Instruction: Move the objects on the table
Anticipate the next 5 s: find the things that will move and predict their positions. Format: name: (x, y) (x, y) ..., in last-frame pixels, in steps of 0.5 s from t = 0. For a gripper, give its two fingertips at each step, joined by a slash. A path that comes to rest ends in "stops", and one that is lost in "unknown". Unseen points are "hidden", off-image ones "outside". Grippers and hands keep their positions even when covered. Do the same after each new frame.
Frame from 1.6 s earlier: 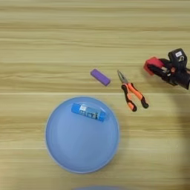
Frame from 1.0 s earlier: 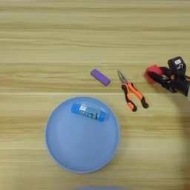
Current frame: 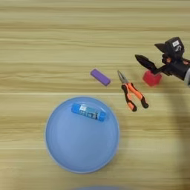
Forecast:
purple rectangular block: (100, 77) (100, 77) (100, 77) (100, 77) (100, 77) (100, 77) (104, 75) (132, 65) (160, 55) (174, 63) (179, 81)
black robot gripper: (135, 55)/(154, 45) (116, 63)/(134, 50) (99, 73)/(116, 57) (96, 83)/(109, 69) (95, 86)/(105, 74) (96, 84)/(103, 76) (103, 80)/(108, 74) (130, 69)/(135, 64) (156, 59)/(163, 54) (171, 67)/(177, 63) (175, 84)/(181, 81)

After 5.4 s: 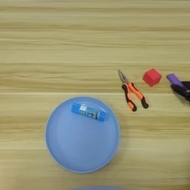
blue glue stick: (88, 112) (88, 112) (88, 112) (88, 112) (89, 112) (89, 111) (90, 110) (91, 105) (91, 99) (99, 92) (116, 81)
blue round plate: (82, 135) (82, 135) (82, 135) (82, 135) (83, 134) (84, 133) (85, 132) (85, 133) (86, 134) stops
black robot gripper: (171, 85)/(179, 82) (164, 52)/(182, 45) (139, 57)/(160, 42) (111, 86)/(124, 63) (100, 103)/(109, 78) (93, 116)/(100, 91) (88, 125)/(92, 101) (89, 116)/(92, 97) (90, 107)/(93, 94) (97, 97)/(100, 88) (113, 86)/(117, 78)

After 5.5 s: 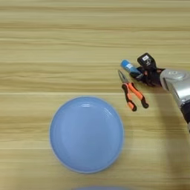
blue round plate: (87, 134) (87, 134) (87, 134) (87, 134) (87, 134) (87, 134) (87, 134) (86, 131) (85, 123) (84, 114) (86, 102)
black robot gripper: (129, 74)/(135, 68) (129, 75)/(135, 69) (124, 68)/(136, 58) (106, 55)/(123, 38) (96, 68)/(108, 45) (94, 94)/(102, 67) (94, 121)/(98, 91) (93, 134)/(94, 104) (88, 127)/(92, 99) (84, 118)/(91, 93) (82, 104)/(92, 83)

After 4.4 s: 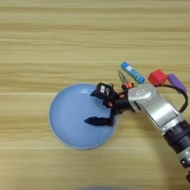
blue round plate: (83, 116) (86, 104) (88, 92) (88, 90) stops
black robot gripper: (84, 121)/(90, 95) (83, 107)/(92, 85) (81, 92)/(93, 74) (74, 81)/(87, 63) (97, 53)/(111, 32) (129, 44)/(144, 24) (149, 49)/(164, 31) (152, 61)/(168, 46) (152, 69)/(168, 55) (150, 76)/(166, 62) (151, 79)/(164, 68)

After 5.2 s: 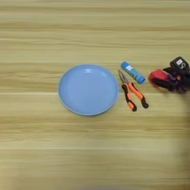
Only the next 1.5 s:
red cube: (158, 78) (155, 69) (153, 61) (152, 56)
black robot gripper: (152, 80)/(162, 70) (150, 72)/(159, 62) (147, 63)/(156, 54) (146, 58)/(155, 49)

